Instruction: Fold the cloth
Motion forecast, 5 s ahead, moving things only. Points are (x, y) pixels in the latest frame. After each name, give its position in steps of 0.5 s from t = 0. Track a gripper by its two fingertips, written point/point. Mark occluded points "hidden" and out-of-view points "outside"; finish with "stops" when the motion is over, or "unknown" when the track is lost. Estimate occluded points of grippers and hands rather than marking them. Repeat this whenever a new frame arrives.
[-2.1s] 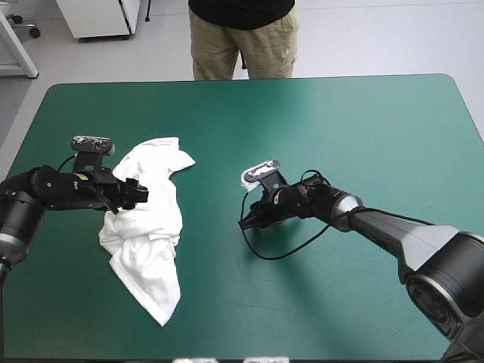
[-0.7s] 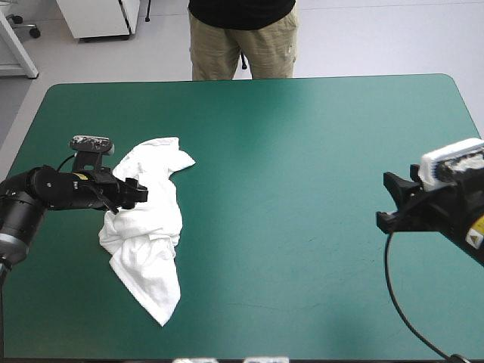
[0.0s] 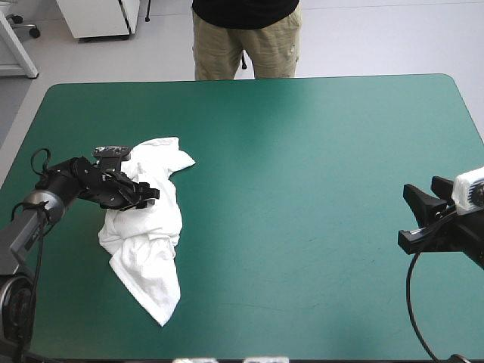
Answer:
white T-shirt: (147, 222) (162, 222) (215, 225) (276, 245) (284, 248) stops
left gripper: (148, 188)/(144, 206) (165, 195)/(161, 204) (222, 209)/(219, 213) (291, 245)/(286, 247) (308, 232)/(292, 243) (239, 244)/(219, 261) (196, 283)/(177, 302) (203, 291)/(188, 304) (203, 295)/(194, 303) (203, 298)/(199, 302) (196, 270)/(194, 275)
right gripper: (405, 186)/(434, 178) (405, 183)/(434, 174) (405, 181)/(434, 173) (407, 180)/(436, 172) (408, 179)/(438, 171) (408, 178)/(438, 170) (408, 175)/(438, 167) (399, 186)/(423, 175) (378, 212)/(390, 196) (358, 238)/(358, 216) (358, 230)/(358, 217)

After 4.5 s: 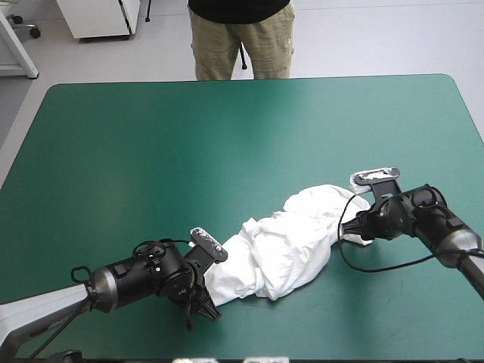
white T-shirt: (284, 248) (285, 246) (285, 240) (260, 151) (220, 144) (231, 157) (241, 170) (251, 181) stops
left gripper: (203, 299)/(200, 302) (197, 271)/(194, 276) (187, 240)/(186, 245) (116, 110)/(118, 113) outside outside outside (155, 121)/(161, 123) (145, 142)/(159, 151) (175, 191)/(162, 213) (193, 203)/(180, 218)
right gripper: (358, 238)/(358, 216) (358, 230)/(358, 217) (359, 219)/(360, 215) (412, 121)/(415, 118) (477, 85)/(480, 81) (428, 105)/(431, 102) (378, 126)/(381, 122) (332, 144)/(337, 140) (341, 139)/(362, 128) (360, 144)/(386, 135) (360, 156)/(383, 146)

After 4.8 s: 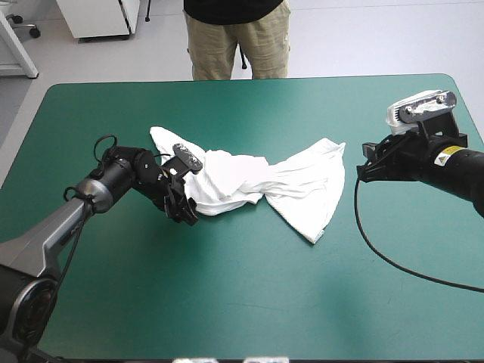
white T-shirt: (251, 181) (251, 181) (251, 181) (251, 181) (250, 179) (250, 177) (236, 166) (219, 153) (207, 146) (215, 165) (222, 184)
left gripper: (194, 203)/(179, 219) (193, 203)/(182, 215) (192, 203)/(185, 210) (191, 201)/(187, 205) (188, 195)/(184, 199) (185, 189)/(182, 192) outside outside outside outside (167, 127)/(169, 131)
right gripper: (363, 146)/(390, 138) (352, 179)/(366, 165) (341, 211)/(342, 193) (331, 235)/(323, 214) (328, 228)/(323, 215) (324, 221)/(322, 215) (371, 176)/(371, 171) (428, 121)/(431, 118) (465, 82)/(469, 79) (420, 105)/(422, 102) (375, 129)/(375, 124)

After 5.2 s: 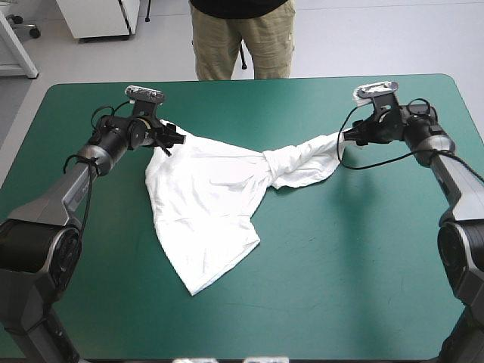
white T-shirt: (225, 192) (225, 192) (225, 192) (225, 192) (225, 192) (225, 191) (225, 191) (225, 191) (233, 179) (221, 139) (183, 127)
left gripper: (167, 127)/(169, 131) (158, 165)/(154, 180) (150, 204)/(141, 229) (165, 218)/(156, 239) (168, 213)/(162, 227) (166, 217)/(163, 221) (166, 217)/(163, 221) (166, 217)/(163, 221) (152, 185)/(150, 189) (127, 128)/(126, 133) outside
right gripper: (356, 138)/(355, 134) (367, 134)/(364, 117) (377, 129)/(372, 101) (378, 129)/(373, 101) (382, 131)/(376, 103) (377, 137)/(370, 112) (361, 145)/(355, 126) (352, 155)/(349, 141) (362, 138)/(362, 134) (413, 97)/(415, 93) (457, 87)/(461, 84)

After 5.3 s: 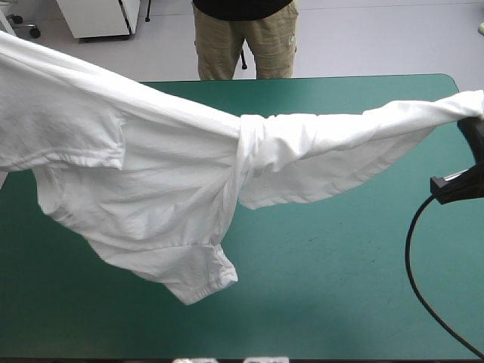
white T-shirt: (185, 160) (226, 211) (228, 207) (228, 208) (228, 208) (228, 208) (228, 208) (229, 207) (229, 206) stops
left gripper: outside (140, 125)/(140, 129) (165, 118)/(165, 122) (176, 114)/(166, 133) (162, 135)/(153, 159) (159, 223)/(151, 249) (166, 221)/(158, 245) (170, 217)/(163, 237) (168, 213)/(163, 225) (166, 210)/(163, 215) (166, 203)/(164, 208)
right gripper: (461, 119)/(465, 116) (386, 157)/(389, 153) (376, 133)/(378, 129) (391, 133)/(396, 115) (398, 117)/(414, 112) (396, 125)/(420, 120) (394, 125)/(417, 120) (389, 132)/(408, 124) (381, 153)/(386, 136) (367, 173)/(361, 150) (346, 175)/(343, 160)

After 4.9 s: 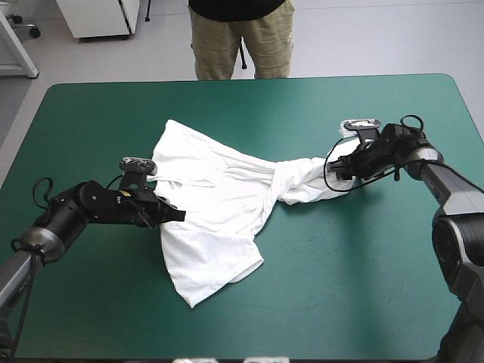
white T-shirt: (229, 205) (230, 194) (215, 196) (200, 199) (185, 201) (213, 207) (224, 209) stops
left gripper: (166, 210)/(163, 215) (168, 181)/(166, 185) (117, 144)/(117, 148) (65, 106)/(67, 111) (13, 69)/(16, 74) (112, 106)/(114, 111) (163, 118)/(156, 130) (166, 112)/(155, 134) (158, 125)/(150, 148) (161, 166)/(155, 182) (164, 207)/(160, 216)
right gripper: (344, 178)/(340, 160) (354, 167)/(353, 162) (370, 163)/(370, 159) (386, 159)/(388, 155) (401, 155)/(406, 152) (373, 154)/(376, 150) (358, 157)/(359, 148) (367, 145)/(375, 134) (383, 134)/(399, 124) (383, 158)/(390, 141) (384, 183)/(382, 158)

